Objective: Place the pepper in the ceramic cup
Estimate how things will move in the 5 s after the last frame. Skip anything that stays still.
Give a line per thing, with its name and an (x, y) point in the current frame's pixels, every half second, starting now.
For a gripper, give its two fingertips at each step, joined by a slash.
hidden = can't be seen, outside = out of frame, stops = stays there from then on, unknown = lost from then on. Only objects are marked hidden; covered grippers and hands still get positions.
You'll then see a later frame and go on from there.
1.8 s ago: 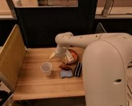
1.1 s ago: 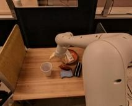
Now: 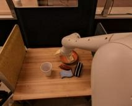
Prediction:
dark red pepper: (65, 67) (65, 67) (65, 67) (65, 67) (65, 67) (65, 67) (65, 67) (65, 67) (65, 67) (63, 68) (61, 68)
robot's right gripper: (57, 56)/(70, 61) (58, 58)/(71, 62) (57, 60)/(70, 63) (56, 65)/(69, 67) (58, 66)/(71, 67) (58, 67)/(71, 67) (58, 67)/(70, 65) (57, 68)/(68, 67) (56, 68)/(67, 67) (55, 69)/(66, 67) (56, 68)/(64, 67)

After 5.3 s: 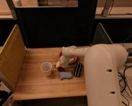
dark red pepper: (60, 68) (60, 69) (60, 69) (60, 69) (60, 69) (60, 69) (60, 69) (60, 69) (61, 69) (62, 66) (63, 61)
robot's right gripper: (56, 68)/(64, 67) (56, 69)/(64, 68) (61, 65)/(72, 63) (59, 66)/(70, 64) (58, 66)/(70, 64) (56, 67)/(68, 64) (53, 70)/(65, 67) (52, 71)/(63, 68) (57, 69)/(62, 67) (61, 67)/(62, 67) (63, 62)/(63, 62)

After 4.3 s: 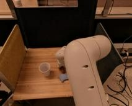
dark red pepper: (62, 68) (62, 63) (63, 57) (62, 54) (59, 52) (57, 49) (53, 49) (49, 54) (43, 59) (39, 61) (37, 62)
robot's right gripper: (61, 68)/(62, 67) (62, 65)/(62, 65) (64, 56)/(65, 56) (63, 49)/(63, 49) (57, 47)/(58, 47) (57, 47)/(58, 47) (53, 45)/(53, 45) (49, 50)/(50, 50) (43, 57)/(43, 56) (35, 59)/(37, 58) (33, 61)/(39, 57)

